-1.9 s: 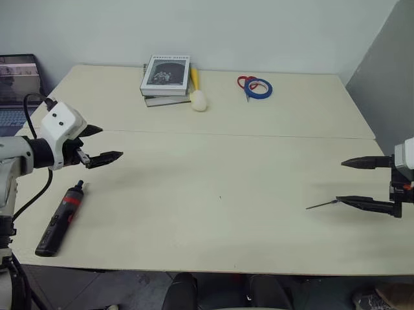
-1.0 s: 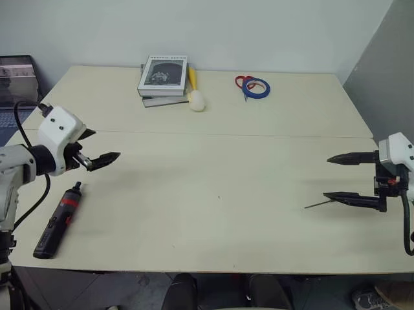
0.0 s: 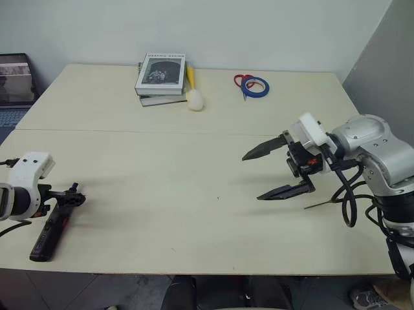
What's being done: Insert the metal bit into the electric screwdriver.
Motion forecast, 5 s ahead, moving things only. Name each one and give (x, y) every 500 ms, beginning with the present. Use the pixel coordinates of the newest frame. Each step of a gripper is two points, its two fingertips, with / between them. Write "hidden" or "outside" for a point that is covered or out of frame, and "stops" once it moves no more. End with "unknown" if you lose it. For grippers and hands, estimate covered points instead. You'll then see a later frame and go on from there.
black and red electric screwdriver: (55, 223) (55, 223) (55, 223) (55, 223) (56, 224) (56, 224) (64, 218) (140, 170) (200, 142) (214, 151) (209, 156)
left gripper: (52, 188)/(85, 199) (58, 184)/(87, 193) (66, 184)/(91, 194) (67, 185)/(93, 196) (69, 188)/(88, 197) (71, 191)/(84, 197) (79, 186)/(91, 192) (153, 142)/(163, 149) (205, 118)/(216, 122) (214, 129)/(227, 134) (205, 136)/(219, 143)
right gripper: (242, 160)/(257, 198) (233, 160)/(248, 198) (231, 161)/(247, 200) (231, 164)/(247, 203) (231, 162)/(247, 201) (230, 159)/(247, 200) (231, 156)/(248, 198) (248, 147)/(259, 189) (275, 143)/(274, 184) (280, 140)/(272, 179) (278, 140)/(269, 178)

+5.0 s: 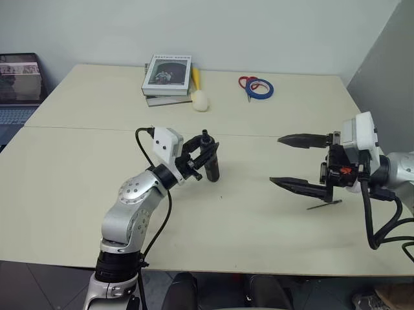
black and red electric screwdriver: (209, 156) (219, 157) (223, 160) (223, 160) (223, 160) (222, 160) (223, 160) (242, 158) (239, 161) (239, 164) (239, 166)
thin metal bit: (325, 205) (326, 206) (327, 207) (327, 207) (327, 206) (326, 204) (325, 200) (301, 149) (286, 113) (269, 105) (256, 100)
left gripper: (205, 136)/(219, 143) (220, 136)/(233, 144) (226, 138)/(238, 147) (226, 138)/(238, 147) (225, 138)/(237, 147) (224, 138)/(236, 147) (226, 138)/(238, 148) (246, 136)/(257, 145) (243, 139)/(255, 149) (242, 142)/(254, 153) (242, 144)/(254, 156)
right gripper: (278, 140)/(269, 178) (315, 164)/(313, 196) (324, 181)/(330, 211) (325, 188)/(335, 217) (326, 194)/(333, 214) (327, 200)/(329, 206) (326, 197)/(327, 200) (302, 151)/(302, 154) (283, 120)/(283, 124) (267, 113)/(266, 117) (254, 109)/(252, 113)

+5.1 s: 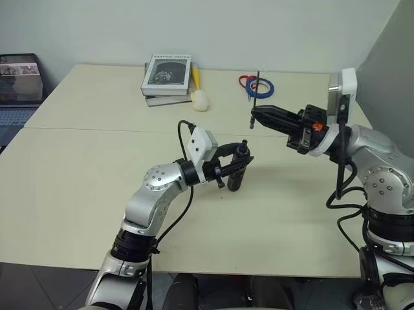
thin metal bit: (255, 100) (249, 107) (246, 112) (243, 112) (242, 116) (244, 118) (245, 119) (245, 112) (247, 116) stops
right gripper: (252, 108)/(251, 113) (246, 115)/(245, 119) (243, 121)/(242, 124) (241, 120)/(239, 123) (241, 122)/(239, 125) (242, 123)/(240, 127) (243, 124)/(241, 127) (241, 120)/(240, 123) (245, 122)/(243, 126) stops

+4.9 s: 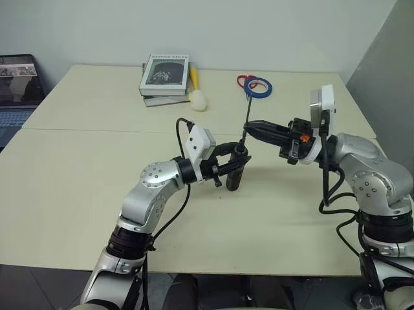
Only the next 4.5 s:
black and red electric screwdriver: (237, 166) (237, 166) (237, 166) (238, 166) (238, 166) (239, 166) (240, 161) (192, 147) (185, 157) (185, 159)
thin metal bit: (247, 118) (245, 118) (243, 119) (246, 122) (246, 122) (248, 124) (254, 120) (225, 139) (227, 168) (228, 175)
left gripper: (240, 144)/(252, 156) (241, 144)/(252, 157) (241, 144)/(252, 157) (241, 145)/(252, 157) (241, 145)/(252, 157) (241, 145)/(253, 157) (245, 141)/(256, 154) (200, 139)/(201, 152) (199, 155)/(194, 168) (194, 138)/(185, 160)
right gripper: (245, 123)/(244, 127) (244, 123)/(243, 127) (242, 125)/(241, 128) (244, 126)/(242, 130) (242, 129)/(240, 136) (246, 122)/(237, 146) (267, 128)/(256, 157) (290, 145)/(278, 177) (295, 160)/(285, 195) (290, 165)/(282, 201)

